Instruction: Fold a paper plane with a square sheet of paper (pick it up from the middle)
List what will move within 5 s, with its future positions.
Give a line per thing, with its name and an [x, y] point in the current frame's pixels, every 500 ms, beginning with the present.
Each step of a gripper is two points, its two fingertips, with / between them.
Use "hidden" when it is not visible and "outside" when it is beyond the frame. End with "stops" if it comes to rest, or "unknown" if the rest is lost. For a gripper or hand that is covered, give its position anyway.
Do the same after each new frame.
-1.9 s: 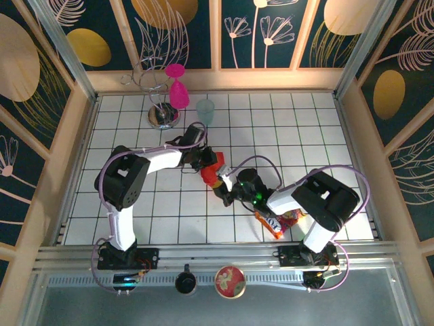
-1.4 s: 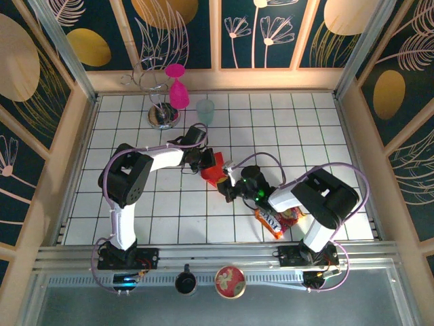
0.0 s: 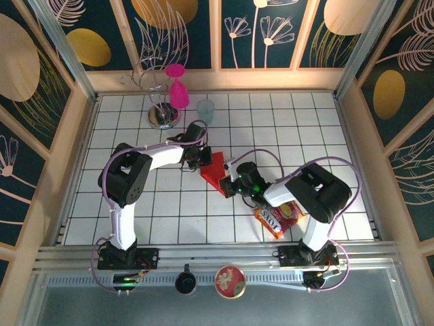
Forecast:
robot's left gripper: [209, 162]/[209, 162] [209, 162]/[209, 162] [209, 162]/[209, 162] [210, 162]/[210, 162] [210, 162]/[210, 162] [210, 162]/[210, 162] [209, 162]/[210, 162] [206, 159]/[208, 157] [210, 171]/[211, 171] [210, 174]/[210, 174] [208, 178]/[208, 178]

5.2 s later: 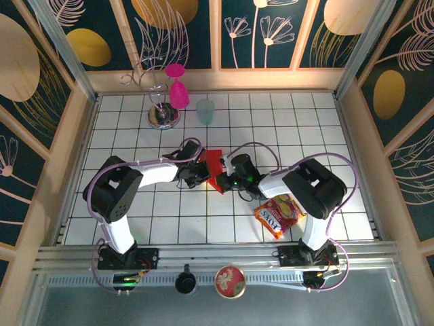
robot's left gripper: [207, 178]/[208, 178] [207, 178]/[207, 178] [207, 178]/[207, 178] [208, 178]/[208, 178] [208, 178]/[208, 178] [210, 174]/[210, 174] [208, 175]/[208, 175] [208, 175]/[208, 175] [208, 175]/[208, 175] [209, 174]/[209, 174] [214, 173]/[215, 173]
robot's right gripper: [217, 178]/[217, 178] [219, 174]/[225, 172] [220, 174]/[222, 174] [212, 183]/[213, 183] [213, 185]/[214, 185] [214, 185]/[214, 185] [214, 185]/[214, 185] [221, 192]/[221, 192] [218, 182]/[218, 182] [219, 186]/[219, 186] [218, 185]/[218, 185]

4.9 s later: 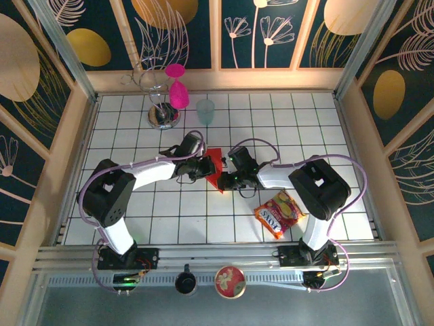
robot's left gripper: [213, 172]/[214, 171] [213, 180]/[213, 180] [212, 180]/[212, 180] [202, 169]/[202, 169] [191, 162]/[192, 162] [193, 163]/[198, 160] [201, 173]/[207, 168] [207, 170]/[212, 165] [210, 169]/[215, 166] [210, 164]/[213, 163] [210, 166]/[210, 165]
robot's right gripper: [218, 185]/[218, 185] [218, 186]/[218, 186] [219, 186]/[219, 186] [219, 183]/[219, 183] [220, 183]/[220, 183] [219, 163]/[223, 164] [219, 167]/[224, 169] [220, 167]/[223, 168] [223, 170]/[225, 171] stops

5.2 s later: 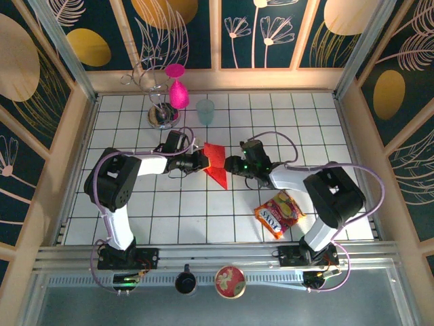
red folded paper: [216, 163] [208, 160] [208, 160] [207, 160] [207, 162] [203, 166] stops
robot's left gripper: [209, 165]/[209, 165] [204, 159]/[204, 159] [204, 159]/[205, 159] [204, 160]/[205, 159] [200, 162]/[204, 159] [184, 153]/[191, 147] [184, 162]/[190, 156] [192, 167]/[198, 160] [195, 169]/[201, 163] stops
robot's right gripper: [226, 164]/[232, 165] [212, 174]/[220, 171] [211, 174]/[218, 171] [211, 174]/[217, 171] [214, 173]/[216, 172] [212, 177]/[213, 177] [214, 176]/[214, 176] [213, 176]/[214, 175] stops

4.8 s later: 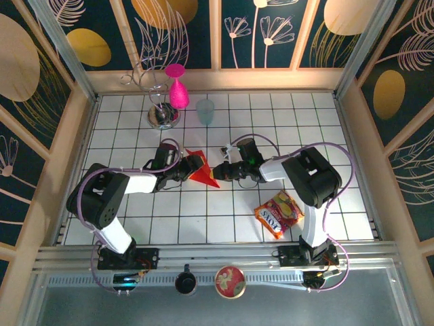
red folded paper: [201, 168] [201, 169] [201, 169] [201, 169] [201, 169] [205, 169] [211, 170] [216, 170] stops
robot's left gripper: [195, 169]/[203, 163] [194, 170]/[202, 164] [194, 170]/[201, 164] [194, 170]/[201, 164] [194, 170]/[201, 164] [193, 170]/[201, 163] [192, 158]/[201, 151] [200, 164]/[209, 157] [200, 166]/[209, 159] [204, 170]/[212, 164] [207, 167]/[215, 161]
robot's right gripper: [210, 175]/[211, 176] [210, 177]/[212, 178] [208, 170]/[214, 169] [206, 177]/[211, 175] [206, 177]/[210, 175] [208, 176]/[209, 176] [220, 169]/[220, 169] [223, 179]/[223, 179] stops

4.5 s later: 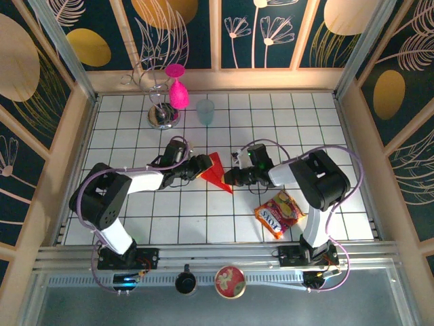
robot's right gripper: [222, 180]/[222, 180] [222, 180]/[222, 180] [221, 180]/[222, 180] [221, 180]/[222, 180] [222, 177]/[225, 178] [224, 180]/[226, 181] [224, 181]/[226, 181] [225, 184]/[227, 184] [227, 187]/[228, 187] [227, 185]/[229, 186] [222, 171]/[226, 171]

